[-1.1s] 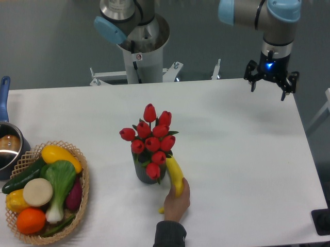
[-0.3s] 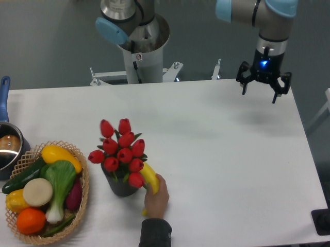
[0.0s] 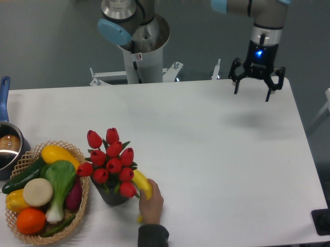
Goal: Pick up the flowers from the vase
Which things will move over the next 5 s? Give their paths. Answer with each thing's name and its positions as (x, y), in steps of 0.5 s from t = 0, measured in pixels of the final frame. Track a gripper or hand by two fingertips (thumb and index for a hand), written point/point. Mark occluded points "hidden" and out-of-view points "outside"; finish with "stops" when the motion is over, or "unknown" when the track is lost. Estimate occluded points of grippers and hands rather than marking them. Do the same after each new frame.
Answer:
red tulip bouquet: (109, 164) (101, 175) (101, 175) (101, 175) (101, 175) (101, 175) (96, 175) (90, 177) (90, 174) (92, 170) (105, 158)
dark gray cylindrical vase: (110, 187) (109, 195) (109, 195) (109, 195) (109, 195) (109, 195) (109, 195) (106, 195) (105, 194) stops
yellow banana: (142, 192) (140, 201) hidden hidden hidden hidden hidden hidden hidden hidden hidden
human hand: (142, 191)/(149, 179) (141, 203)/(153, 191) outside outside outside outside outside outside outside outside outside
gripper: (266, 99)/(237, 93) (240, 104)/(209, 95) (206, 116)/(176, 101) (167, 144)/(143, 123) (142, 170)/(122, 144) (125, 185)/(106, 157) (102, 182)/(94, 168) (99, 175)/(99, 175) (100, 174)/(100, 174) (99, 171)/(99, 171) (107, 161)/(107, 161)

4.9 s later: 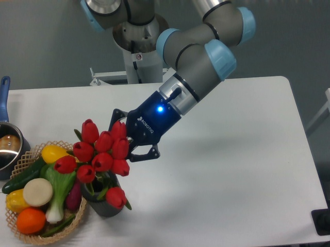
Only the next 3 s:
red tulip bouquet: (97, 161) (133, 148) (168, 136) (202, 133) (227, 137) (251, 141) (265, 143)
gripper: (106, 162)/(106, 162) (119, 157)/(119, 157) (155, 139)/(155, 139) (204, 142)/(204, 142) (256, 154)/(253, 153) (269, 138)/(269, 138) (264, 129)/(264, 129)

